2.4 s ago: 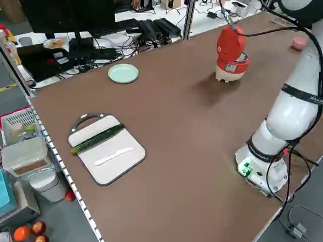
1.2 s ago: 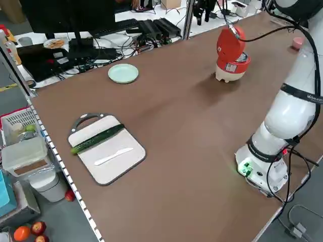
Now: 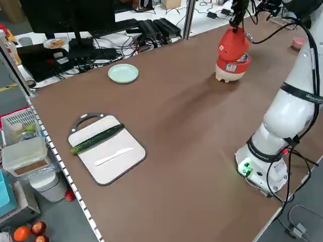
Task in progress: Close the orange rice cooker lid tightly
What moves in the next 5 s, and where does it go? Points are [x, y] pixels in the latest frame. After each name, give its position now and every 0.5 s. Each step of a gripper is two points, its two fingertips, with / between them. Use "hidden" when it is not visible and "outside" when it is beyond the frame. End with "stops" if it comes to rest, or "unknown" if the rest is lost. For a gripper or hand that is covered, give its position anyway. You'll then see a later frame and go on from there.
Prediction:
orange rice cooker lid: [234, 44] [235, 48] [236, 52] stops
left gripper: [234, 32]/[236, 31] [235, 40]/[237, 39] [236, 47]/[238, 46] [235, 48]/[237, 47] [231, 44]/[234, 42] [213, 26]/[219, 22] [193, 15]/[202, 10] [168, 15]/[182, 11] [159, 11]/[178, 9] [155, 9]/[177, 7] [153, 9]/[176, 7]
right gripper: [254, 15]/[267, 20] [249, 29]/[261, 34] [244, 43]/[255, 48] [243, 49]/[252, 54] [243, 52]/[251, 59] [243, 52]/[250, 59] stops

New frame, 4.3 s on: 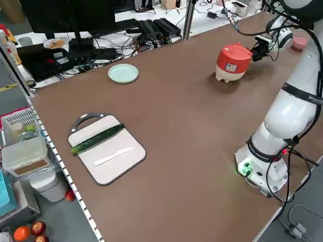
right gripper: [243, 53]/[249, 60] [242, 53]/[248, 60] [242, 53]/[248, 60] [242, 53]/[248, 60] [243, 51]/[249, 58] [240, 45]/[248, 53] [239, 37]/[249, 44] [241, 26]/[252, 33] [247, 16]/[254, 21] outside outside

